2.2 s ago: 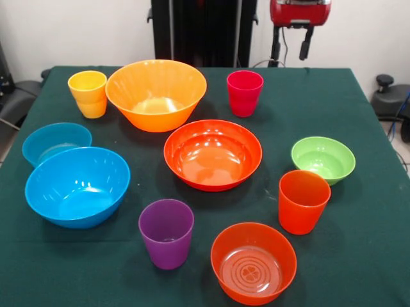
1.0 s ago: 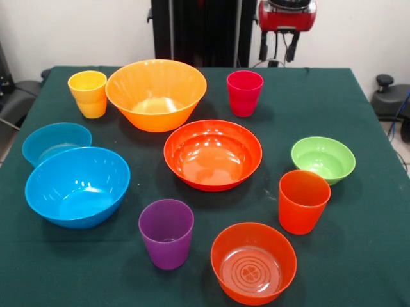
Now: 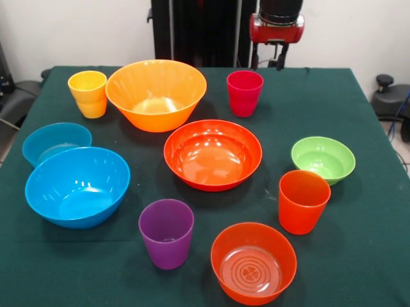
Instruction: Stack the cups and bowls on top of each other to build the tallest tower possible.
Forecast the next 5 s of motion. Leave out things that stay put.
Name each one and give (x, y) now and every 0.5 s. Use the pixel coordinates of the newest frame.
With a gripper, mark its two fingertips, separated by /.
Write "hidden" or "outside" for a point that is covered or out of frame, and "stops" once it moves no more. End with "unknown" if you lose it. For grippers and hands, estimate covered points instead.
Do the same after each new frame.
gripper: (278, 69)/(259, 69) (273, 69)/(255, 69) (272, 76)/(253, 76) (280, 93)/(260, 93) (281, 115)/(260, 115) (282, 132)/(260, 132) (288, 139)/(265, 140) (297, 142)/(273, 144) (300, 143)/(275, 144) (301, 156)/(274, 157) (314, 175)/(286, 177)

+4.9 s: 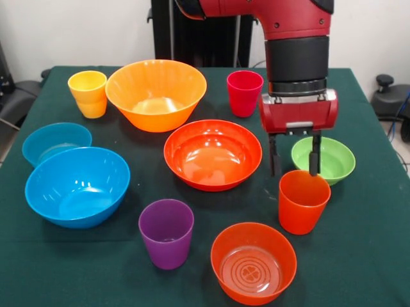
orange cup: (303, 201) (303, 201) (300, 200) (291, 196) (297, 198) (307, 201) (313, 201) (316, 196) (316, 184) (301, 167) (269, 155)
gripper: (313, 173)/(284, 174) (305, 184)/(278, 185) (284, 188)/(259, 187) (277, 194)/(252, 193) (280, 198)/(256, 197) (296, 207)/(271, 207) (294, 208)/(294, 208) (297, 207)/(297, 207) (295, 193)/(295, 193) (279, 175)/(279, 175) (247, 165)/(247, 165)

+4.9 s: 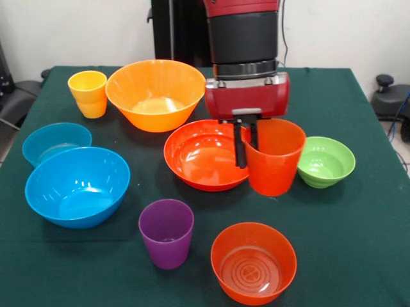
orange cup: (274, 156) (252, 153) (235, 151) (211, 152) (190, 153) (178, 157) (173, 165) (173, 171) (176, 177) (173, 177) (156, 179)
gripper: (254, 166)/(254, 166) (229, 162)/(229, 162) (214, 161)/(214, 161) (192, 162)/(192, 162) (172, 163)/(172, 163) (156, 168)/(156, 168) (152, 174)/(152, 174) (153, 181)/(153, 181) (156, 187)/(156, 187) (154, 187)/(154, 187) (136, 189)/(136, 189)

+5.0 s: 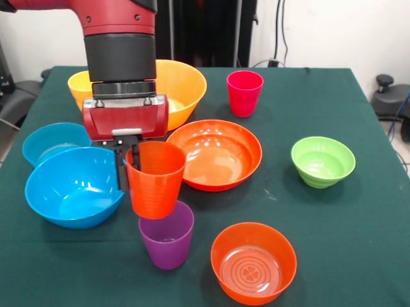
orange cup: (156, 179) (162, 191) (168, 197) (170, 205) (178, 212) (180, 213) (176, 215) (177, 218) stops
purple cup: (167, 233) (165, 231) (168, 227) (170, 232) (176, 238) (176, 240) stops
gripper: (136, 189)/(136, 189) (140, 199)/(140, 199) (153, 206)/(153, 206) (152, 213)/(152, 213) (160, 225)/(160, 225) (161, 225)/(161, 225) (158, 227)/(158, 227) stops

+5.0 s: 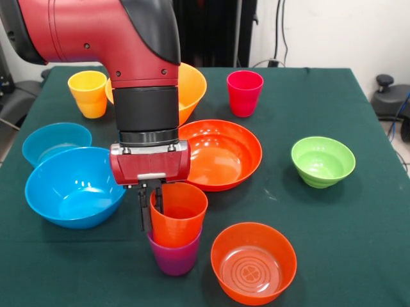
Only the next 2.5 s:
orange cup: (178, 218) (165, 224) (165, 224) (165, 224) (174, 228) (174, 231)
gripper: (159, 229)/(158, 229) (174, 228)/(146, 230) (174, 228)/(145, 230) (175, 227)/(145, 230) (183, 220)/(154, 223) (184, 206)/(155, 209)

